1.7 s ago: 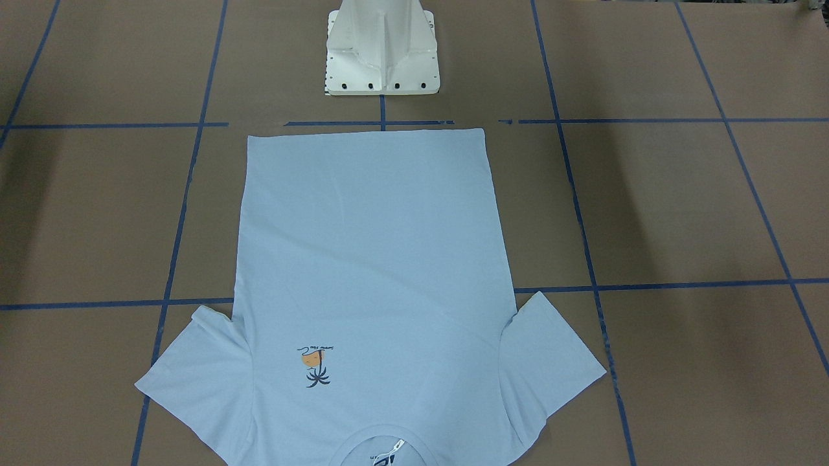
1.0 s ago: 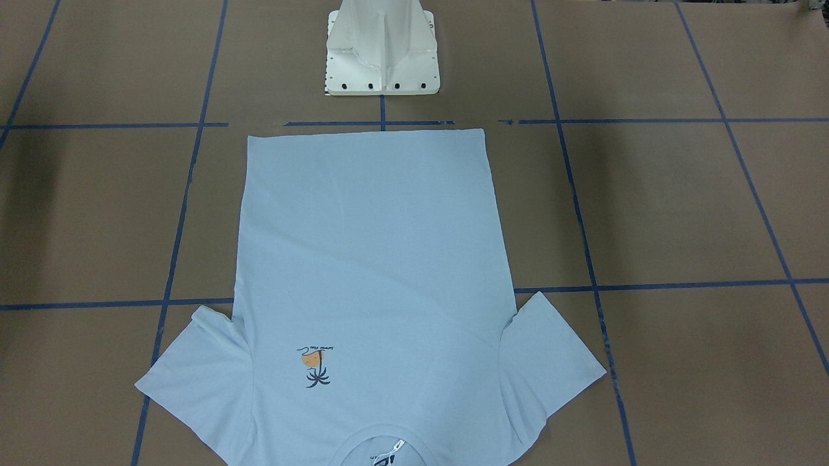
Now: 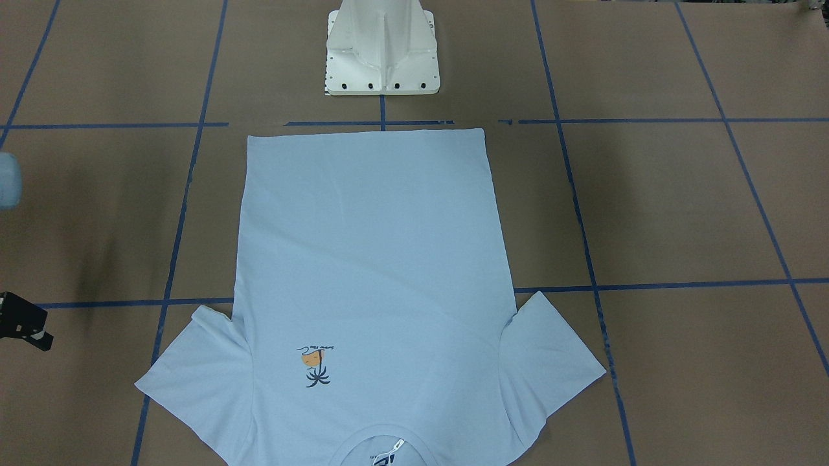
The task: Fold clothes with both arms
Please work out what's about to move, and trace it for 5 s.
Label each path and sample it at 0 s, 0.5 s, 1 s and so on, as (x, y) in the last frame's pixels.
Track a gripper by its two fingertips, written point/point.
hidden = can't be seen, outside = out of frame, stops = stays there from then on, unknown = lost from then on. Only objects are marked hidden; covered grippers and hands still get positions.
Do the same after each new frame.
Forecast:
robot's right gripper: (60, 353)/outside (114, 380)/(55, 397) (138, 378)/(83, 392) (157, 376)/(109, 389) (163, 377)/(120, 388) (161, 380)/(130, 388) (154, 389)/(153, 389) (196, 393)/(195, 393) (306, 378)/(305, 378) (323, 398)/(312, 400) (334, 393)/(281, 395)

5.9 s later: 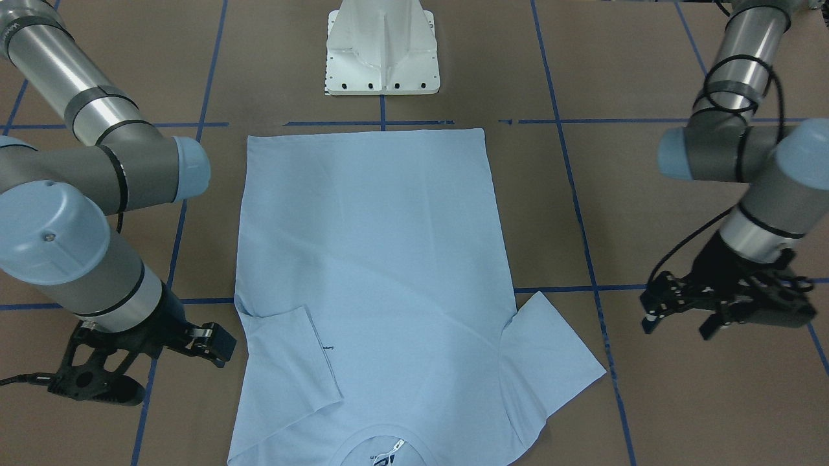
robot's left gripper: (662, 343)/(609, 340) (634, 366)/(583, 367) (632, 377)/(583, 378) (624, 377)/(582, 378) (618, 378)/(583, 379) (606, 380)/(590, 380) (591, 379)/(590, 379) (559, 379)/(558, 379) (460, 369)/(459, 370) (430, 378)/(429, 379) (425, 382)/(417, 382)

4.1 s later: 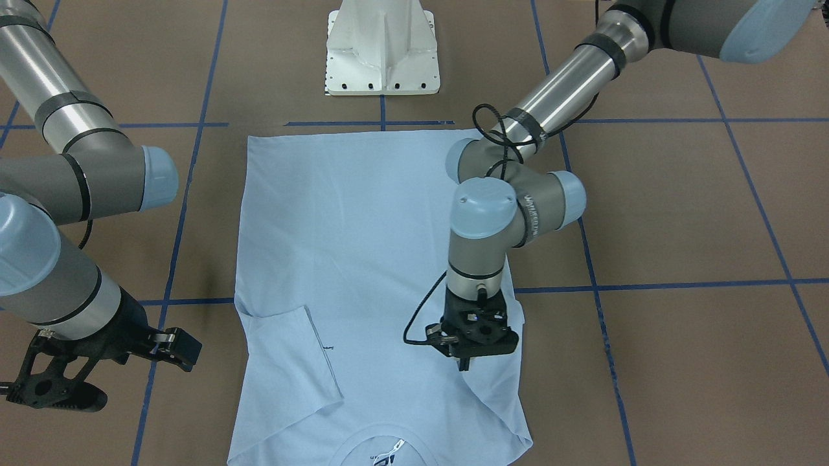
robot's left gripper: (452, 370)/(451, 370) (429, 379)/(428, 379) (426, 382)/(415, 383) (457, 368)/(407, 364) (491, 300)/(440, 292) (518, 240)/(467, 228) (520, 231)/(468, 219) stops
robot's right gripper: (190, 364)/(130, 358) (191, 364)/(131, 358) (189, 366)/(130, 360) (186, 352)/(130, 348) (187, 263)/(138, 259) (222, 183)/(181, 180) (251, 147)/(212, 148) (260, 143)/(221, 143) (271, 143)/(231, 142) (266, 144)/(241, 144) (256, 143)/(254, 143)

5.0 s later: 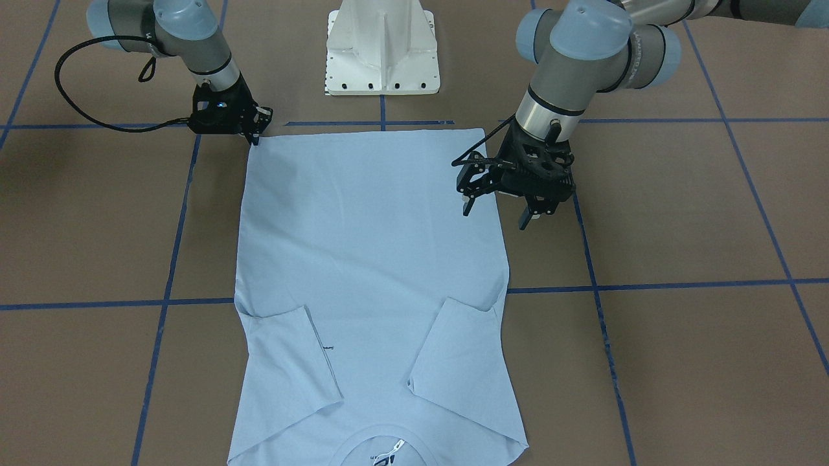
light blue T-shirt: (373, 313) (373, 313) (373, 313) (373, 313) (373, 313) (373, 313) (373, 313) (373, 312) (373, 311) (374, 299) (374, 259)
robot's left gripper: (518, 228)/(467, 215) (518, 215)/(470, 204) (489, 159)/(449, 157) (491, 141)/(453, 146) (496, 138)/(459, 143) (495, 137)/(461, 142) (492, 136)/(463, 141) (482, 138)/(470, 140) (471, 130)/(471, 130) (466, 105)/(465, 105) (475, 61)/(474, 61)
robot's right gripper: (256, 143)/(255, 143) (262, 134)/(261, 134) (263, 133)/(262, 133) (265, 134)/(264, 134) (265, 134)/(264, 134) (265, 135)/(264, 135) (264, 136)/(263, 136) (263, 136)/(262, 136) (262, 136)/(261, 136) (256, 111)/(255, 111) (248, 59)/(247, 59)

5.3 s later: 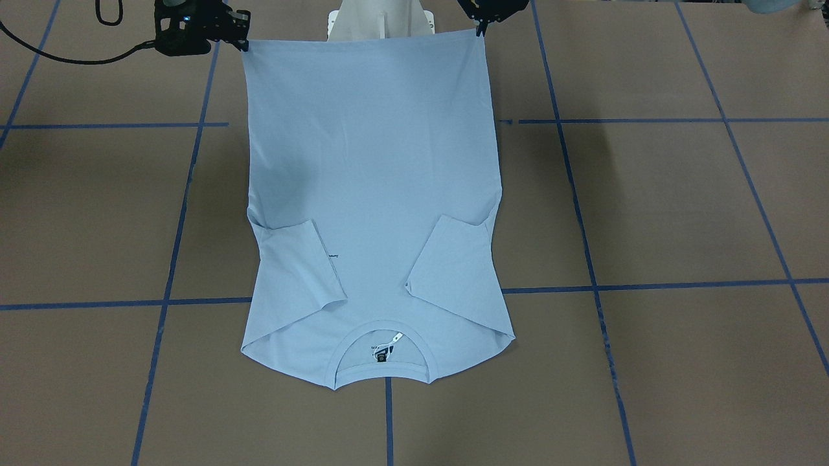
light blue T-shirt: (374, 221) (374, 236) (375, 249) (375, 259) (375, 268) (376, 276) (376, 280) stops
robot's left gripper: (479, 38)/(479, 38) (475, 60)/(474, 60) (484, 138)/(483, 138) (490, 195)/(489, 195) (510, 256)/(509, 256) (523, 298)/(522, 298) (528, 316)/(527, 316) (520, 319)/(519, 319) (515, 320)/(514, 320) (526, 320)/(500, 319) (536, 313)/(484, 311)
robot's right gripper: (247, 48)/(246, 48) (255, 86)/(254, 86) (229, 155)/(228, 155) (226, 227)/(225, 227) (230, 281)/(229, 281) (223, 317)/(222, 317) (214, 327)/(213, 326) (221, 326)/(220, 326) (229, 323)/(227, 322) (244, 327)/(210, 316) (254, 272)/(214, 262)

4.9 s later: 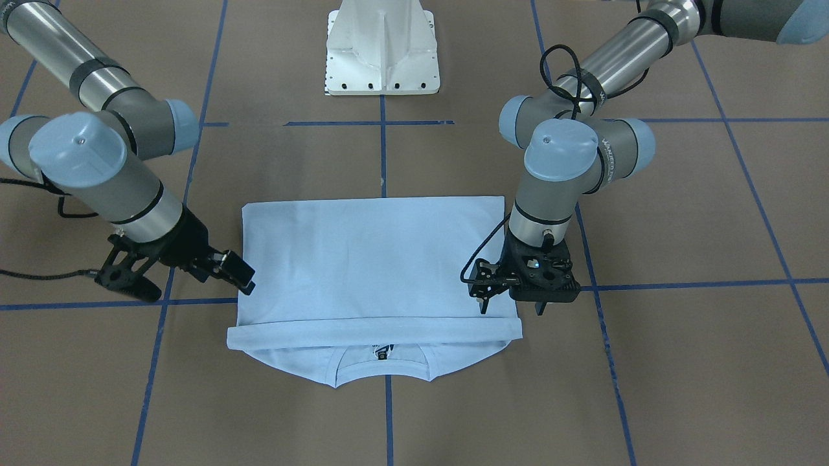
light blue T-shirt: (376, 283) (376, 283) (375, 283) (365, 273) (356, 262) (343, 240) (328, 207) (317, 184) stops
robot's left gripper: (536, 314)/(484, 312) (535, 311)/(483, 309) (533, 310)/(481, 307) (533, 310)/(481, 307) (532, 309)/(480, 307) (535, 308)/(484, 305) (540, 307)/(490, 303) (530, 286)/(482, 283) (479, 203)/(440, 209) (461, 175)/(426, 185) (471, 181)/(438, 193)
robot's right gripper: (251, 294)/(209, 282) (272, 217)/(234, 209) (269, 213)/(234, 205) (261, 216)/(243, 211) (251, 205)/(250, 205) (249, 123)/(249, 123) (278, 63)/(273, 63) (291, 71)/(262, 73) (288, 97)/(251, 99) (293, 112)/(257, 113) (300, 114)/(263, 115)

